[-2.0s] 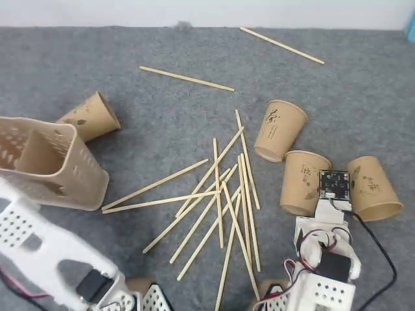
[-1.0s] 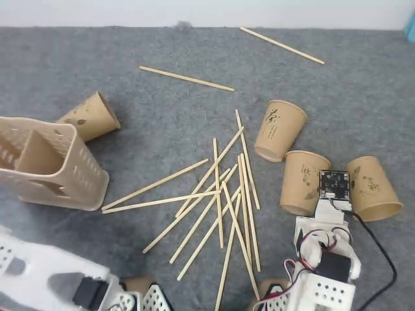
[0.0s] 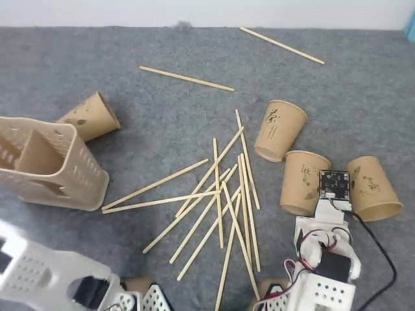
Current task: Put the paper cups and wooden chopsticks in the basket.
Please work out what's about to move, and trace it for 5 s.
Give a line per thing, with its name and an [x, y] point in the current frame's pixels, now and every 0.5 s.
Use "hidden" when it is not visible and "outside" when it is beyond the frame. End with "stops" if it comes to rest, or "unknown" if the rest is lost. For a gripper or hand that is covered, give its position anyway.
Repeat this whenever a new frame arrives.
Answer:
beige perforated plastic basket: [45, 163] [52, 158] [56, 154] stops

